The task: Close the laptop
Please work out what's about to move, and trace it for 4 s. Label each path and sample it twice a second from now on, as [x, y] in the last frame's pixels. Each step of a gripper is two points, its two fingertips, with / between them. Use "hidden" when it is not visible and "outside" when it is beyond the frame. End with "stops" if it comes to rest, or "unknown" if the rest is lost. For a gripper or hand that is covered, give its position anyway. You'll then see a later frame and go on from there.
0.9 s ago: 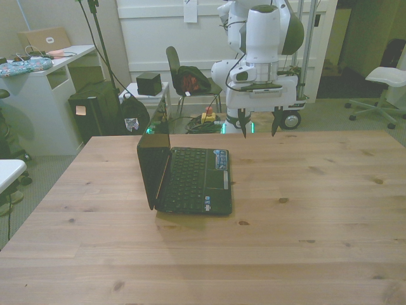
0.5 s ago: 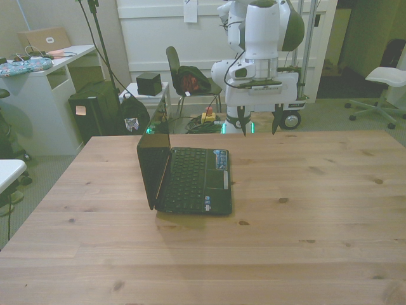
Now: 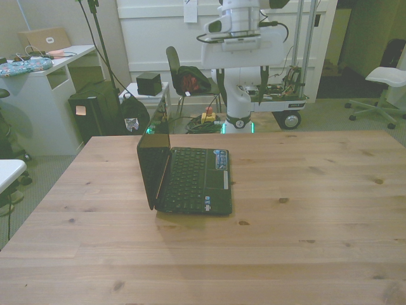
robot gripper: [226, 106]/[259, 105] [169, 88]/[199, 85] [120, 93]/[144, 92] [108, 117]/[129, 116] [117, 128]/[135, 127] [124, 129]/[136, 128] [131, 129]/[137, 129] [143, 131]/[147, 131] [166, 141]/[170, 141]

